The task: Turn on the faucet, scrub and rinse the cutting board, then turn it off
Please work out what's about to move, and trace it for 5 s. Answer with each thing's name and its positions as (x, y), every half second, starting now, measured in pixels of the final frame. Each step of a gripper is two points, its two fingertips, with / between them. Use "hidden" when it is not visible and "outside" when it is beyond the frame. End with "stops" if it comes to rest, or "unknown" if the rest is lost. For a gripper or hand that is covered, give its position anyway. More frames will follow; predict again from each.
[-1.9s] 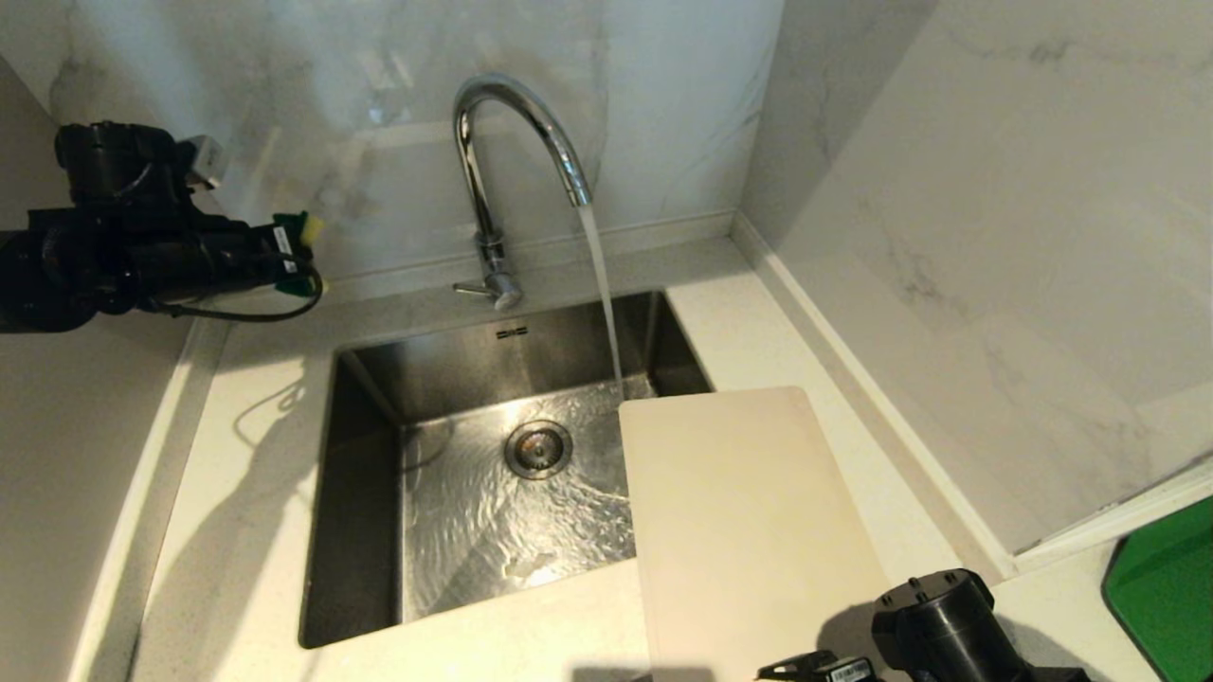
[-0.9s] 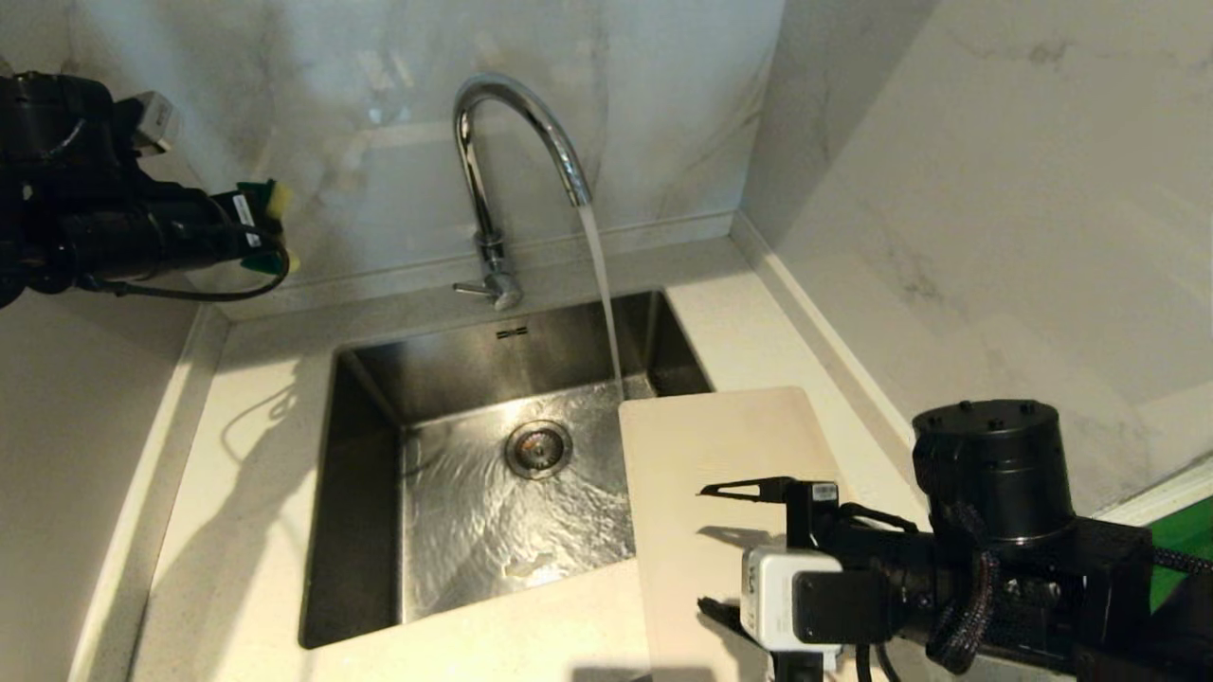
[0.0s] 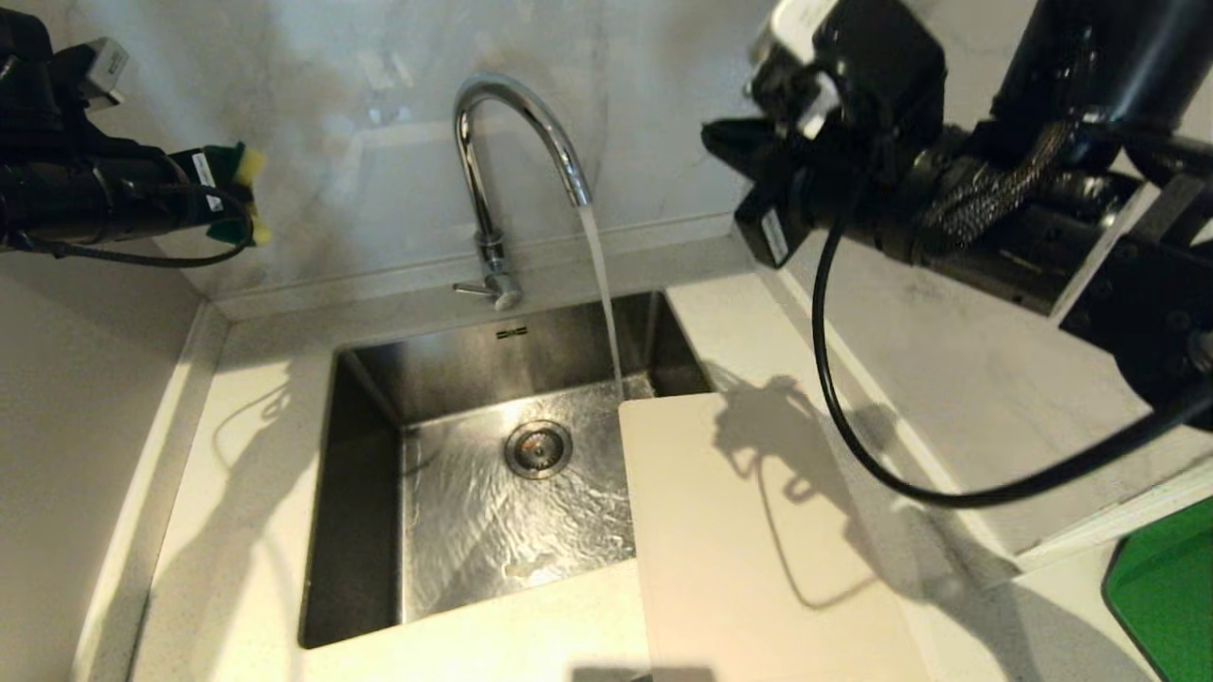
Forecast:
green and yellow sponge: (233, 195) (230, 192) (228, 189) (232, 189) (237, 189) (242, 194) (248, 204) (255, 214) (261, 219) (268, 220) (274, 231)
robot's left gripper: (242, 203)/(244, 202) (242, 201)/(244, 201) (234, 195)/(236, 195) (235, 189)/(237, 189) (247, 190)/(249, 190) (252, 198)/(254, 198) (256, 198)/(258, 197) (267, 219)/(269, 219) (273, 229)/(275, 229) (280, 225)/(282, 225) (282, 240)/(284, 239)
robot's right gripper: (709, 150)/(710, 149) outside outside outside (1147, 91)/(1150, 91) (1163, 305)/(1166, 305) outside outside outside outside outside

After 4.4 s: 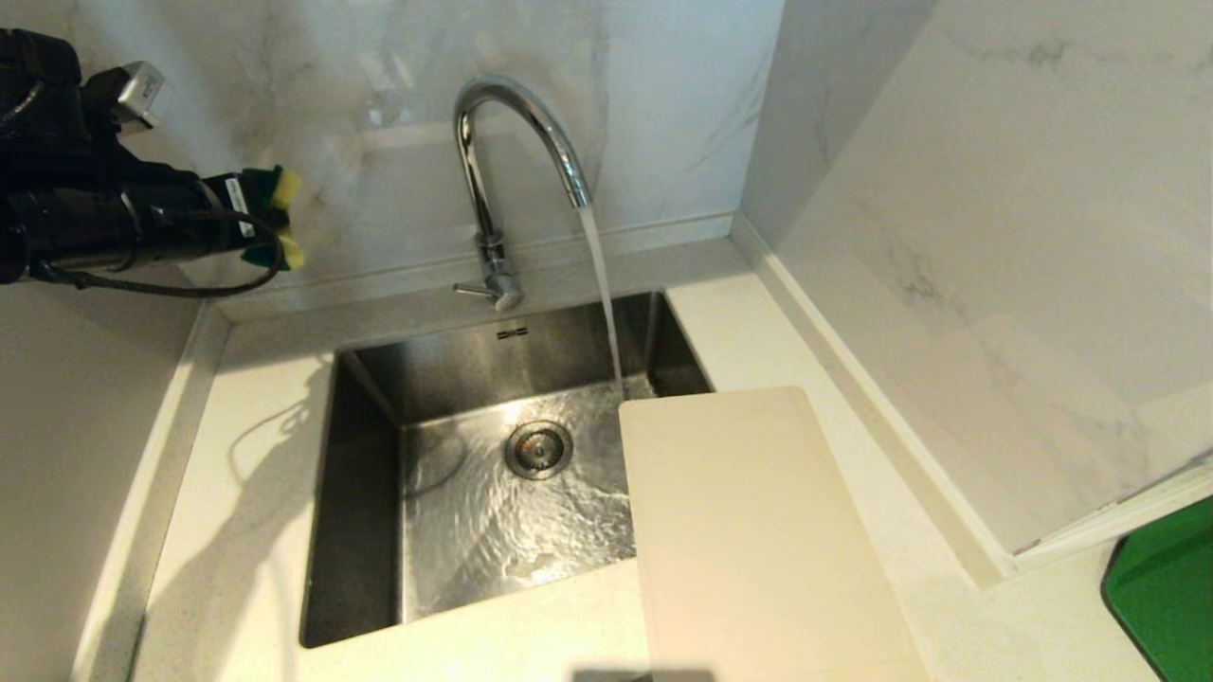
green and yellow sponge: (267, 218) (273, 229) (278, 240) (275, 279) (237, 418) (214, 518) (222, 538) (220, 546) (210, 549) stops
robot's left gripper: (279, 225)/(281, 224) (282, 236)/(284, 236) (286, 246)/(288, 245) (285, 274)/(287, 273) (241, 430)/(243, 430) (218, 522)/(220, 522) (229, 544)/(231, 544) (210, 549)/(252, 543) (175, 533)/(254, 521) (219, 450)/(299, 420) (346, 336)/(355, 328)

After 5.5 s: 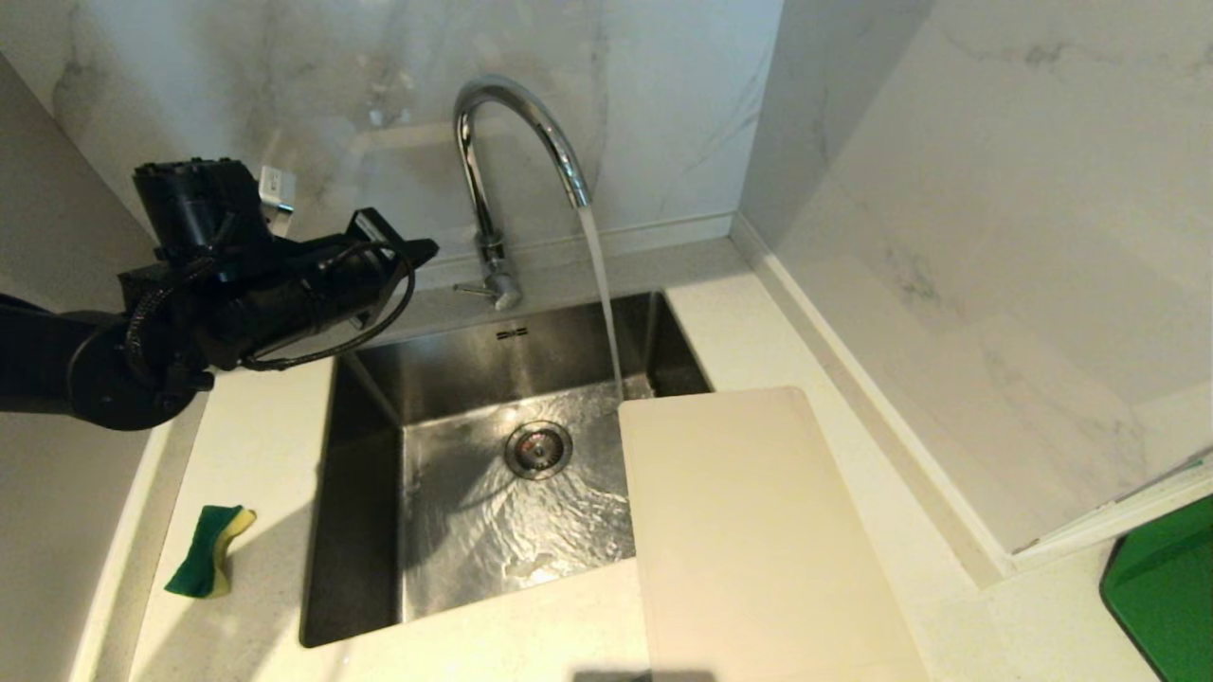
robot's left gripper: (429, 250)/(429, 249) (481, 231)/(481, 230) (517, 235)/(518, 234) (525, 254)/(526, 253) (517, 269)/(518, 268) (501, 277)/(501, 277) (488, 279)/(489, 278) (469, 274)/(470, 274) (463, 269)/(463, 268) (473, 267)/(474, 267) (489, 236)/(490, 235)

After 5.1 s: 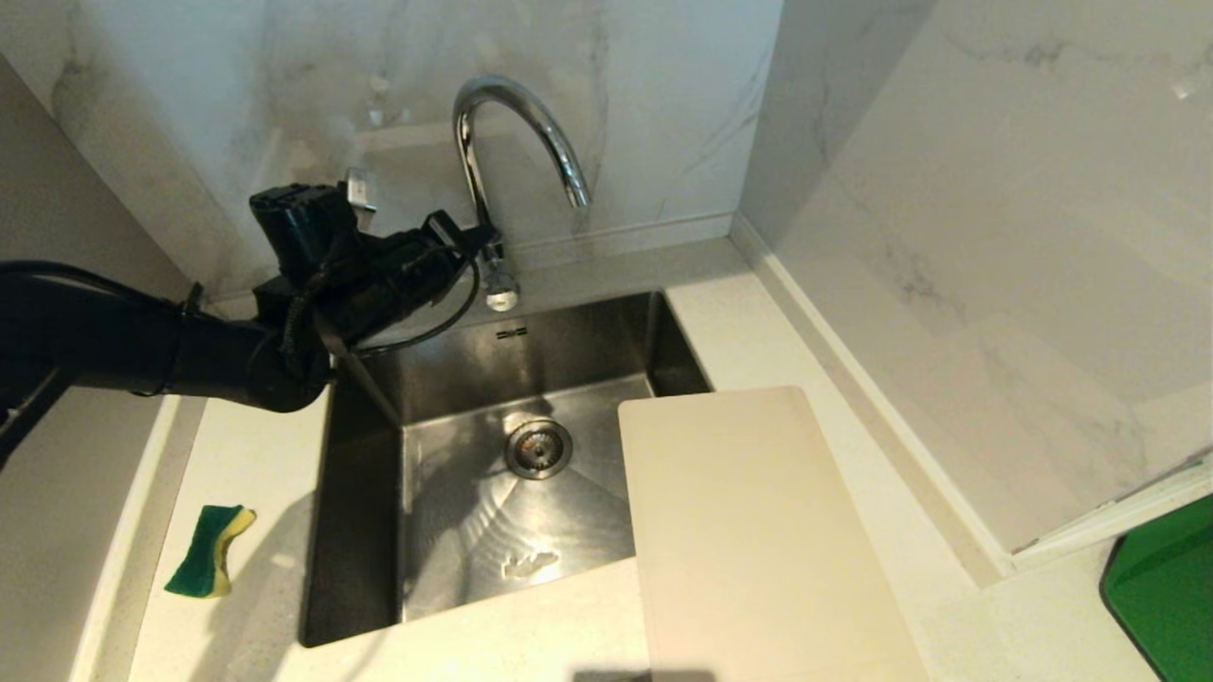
robot's left gripper: (486, 233)/(487, 232) (380, 237)/(381, 236) (263, 225)/(264, 225) (106, 103)/(108, 102) outside outside outside outside outside outside outside

